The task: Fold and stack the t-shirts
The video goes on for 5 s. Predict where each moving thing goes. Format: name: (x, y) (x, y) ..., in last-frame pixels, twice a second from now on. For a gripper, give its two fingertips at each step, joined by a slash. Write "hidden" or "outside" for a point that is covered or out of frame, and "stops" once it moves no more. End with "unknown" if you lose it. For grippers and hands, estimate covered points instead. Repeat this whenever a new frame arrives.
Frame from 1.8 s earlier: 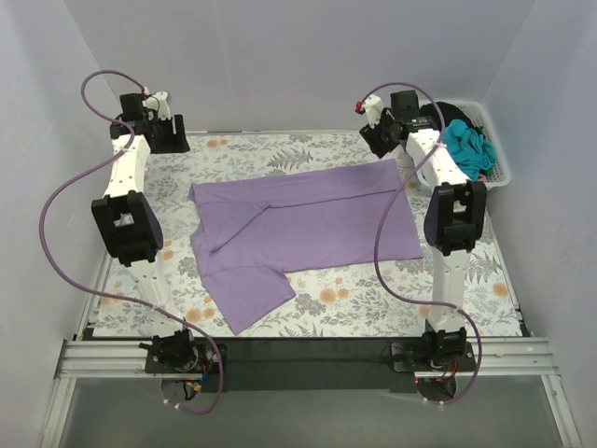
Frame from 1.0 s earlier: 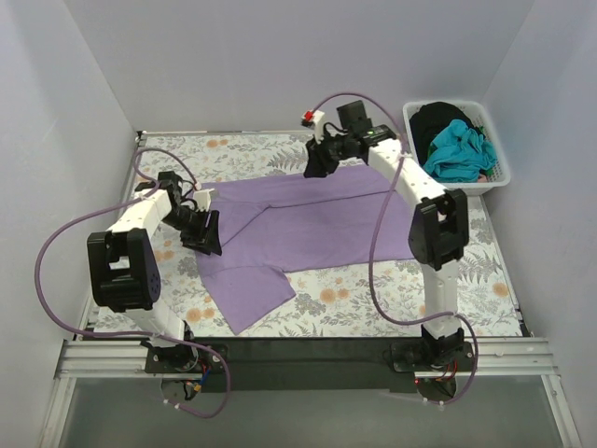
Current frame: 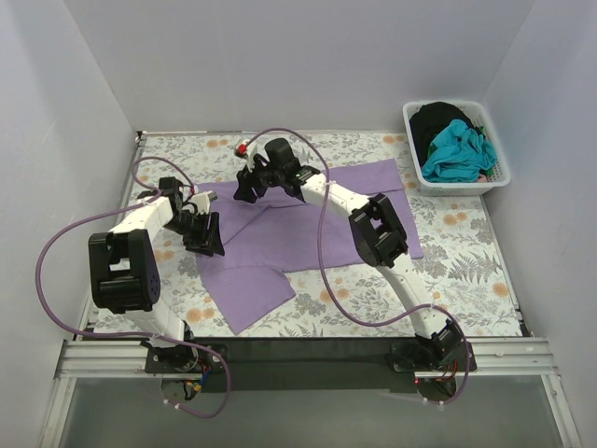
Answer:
robot's left gripper: (213, 254)/(224, 253) (213, 254)/(225, 253) (213, 253)/(225, 252) (212, 252)/(224, 251) (211, 243)/(221, 243) (210, 249)/(219, 249) (212, 249)/(214, 249) (208, 241)/(210, 241) (208, 246)/(210, 246) (204, 211)/(220, 210) (230, 208)/(242, 205)
robot's right gripper: (234, 197)/(240, 187) (236, 207)/(241, 198) (238, 208)/(241, 204) (238, 207)/(238, 207) (237, 203)/(237, 203) (236, 197)/(236, 197) (237, 199)/(237, 199) (241, 197)/(241, 197) (243, 200)/(243, 200) (270, 176)/(274, 172) (338, 168)/(338, 168)

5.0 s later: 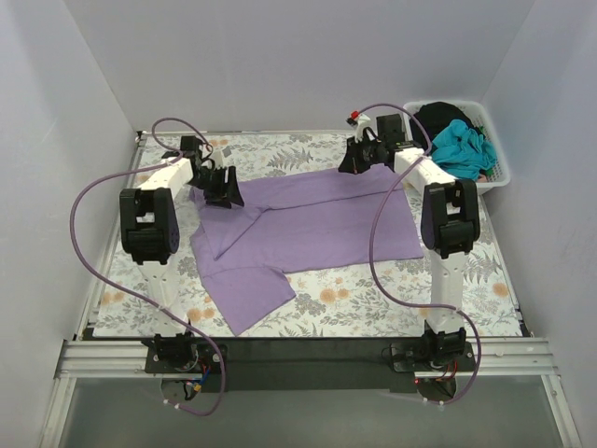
purple t-shirt: (295, 230) (295, 230) (295, 230) (295, 230) (294, 230) (289, 222) (283, 218) stops
robot's left gripper: (231, 206)/(243, 204) (242, 210)/(250, 209) (255, 209)/(260, 210) (245, 219)/(254, 220) (212, 223)/(222, 220) (207, 202)/(217, 198) (197, 180)/(214, 176) (194, 221)/(205, 225) (194, 244)/(204, 249) stops
robot's right gripper: (340, 169)/(340, 169) (363, 174)/(363, 174) (364, 175)/(364, 175) (368, 177)/(368, 177) (372, 183)/(372, 183) (374, 188)/(374, 188) (363, 172)/(375, 168) (379, 225)/(385, 218) (399, 264)/(402, 258) (396, 263)/(400, 255) (397, 258)/(398, 257)

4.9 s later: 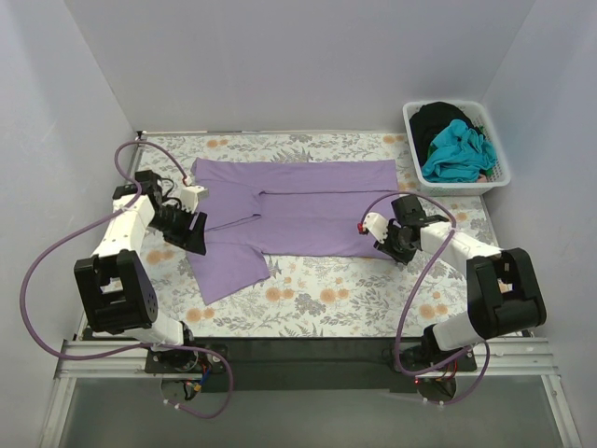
purple t-shirt: (283, 217) (283, 217) (283, 217) (283, 219) (283, 222) (285, 219) (290, 211) (293, 203) stops
robot's left gripper: (193, 247)/(206, 252) (193, 267)/(203, 274) (192, 254)/(202, 262) (194, 257)/(196, 259) (195, 272)/(196, 273) (192, 239)/(193, 240) (193, 225)/(194, 226) (195, 205)/(196, 205) (195, 203)/(197, 203) (194, 196)/(196, 197) (194, 195)/(197, 195)
robot's right gripper: (397, 260)/(399, 255) (397, 256)/(397, 256) (397, 256)/(397, 256) (397, 255)/(397, 255) (404, 254)/(404, 254) (410, 236)/(410, 236) (411, 222)/(411, 222) (407, 199)/(407, 199) (402, 187)/(402, 187) (398, 183)/(398, 183) (398, 182)/(398, 182)

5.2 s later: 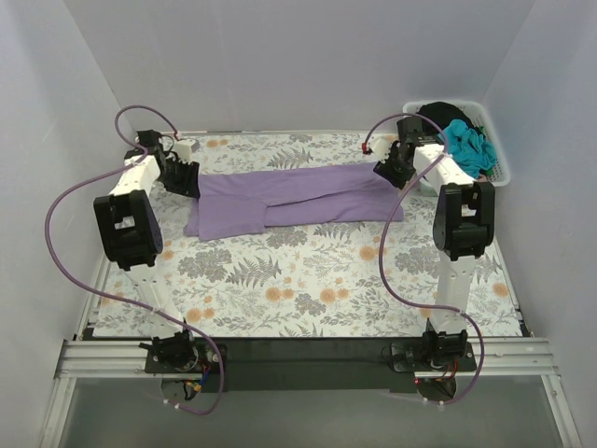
purple t-shirt: (291, 199) (291, 199) (291, 199) (291, 199) (291, 199) (290, 205) (291, 214) stops
robot's left gripper: (190, 193)/(199, 196) (178, 219)/(189, 218) (187, 237)/(200, 235) (186, 237)/(198, 235) (182, 233)/(194, 231) (182, 239)/(183, 239) (177, 251)/(184, 250) (178, 252)/(187, 251) (194, 270)/(202, 268) (194, 264)/(202, 261) (198, 262)/(205, 259)
robot's right gripper: (395, 186)/(402, 174) (403, 206)/(413, 196) (397, 222)/(408, 216) (403, 222)/(403, 222) (404, 221)/(404, 221) (409, 220)/(409, 220) (413, 237)/(417, 234) (398, 210)/(404, 206) (285, 257)/(291, 250) (256, 264)/(263, 258) (256, 258)/(262, 254)

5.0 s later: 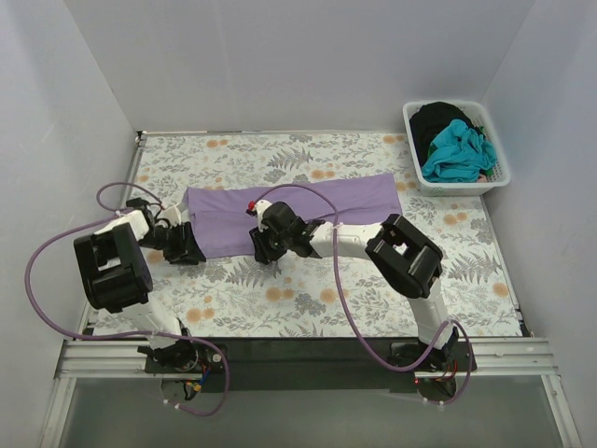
robot's left gripper: (198, 262)/(205, 259) (193, 261)/(201, 258) (195, 259)/(198, 258) (194, 256)/(196, 256) (194, 254)/(195, 253) (194, 254)/(195, 254) (186, 218)/(187, 217) (189, 213)/(191, 212) (190, 231)/(200, 226) stops
robot's right gripper: (256, 258)/(262, 254) (252, 256)/(260, 250) (254, 254)/(255, 254) (254, 249)/(254, 249) (255, 252)/(263, 247) (254, 255)/(258, 253) (252, 229)/(252, 229) (255, 243)/(261, 241) (248, 253)/(259, 250) (246, 252)/(254, 251) (250, 254)/(250, 254)

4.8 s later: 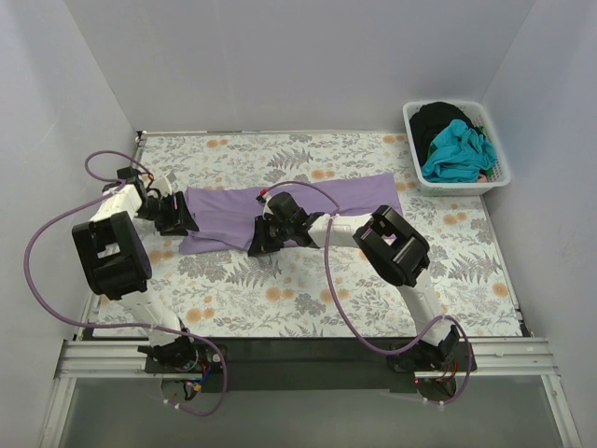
robot's left gripper: (188, 233)/(198, 229) (190, 235)/(198, 231) (197, 235)/(200, 234) (193, 223)/(195, 223) (191, 199)/(193, 199) (200, 190)/(201, 189) (205, 187)/(209, 185) (203, 186)/(212, 183) (207, 190)/(214, 187) stops
robot's right gripper: (249, 253)/(250, 253) (250, 253)/(250, 253) (250, 251)/(250, 251) (253, 235)/(253, 235) (251, 205)/(251, 205) (255, 204)/(255, 204) stops

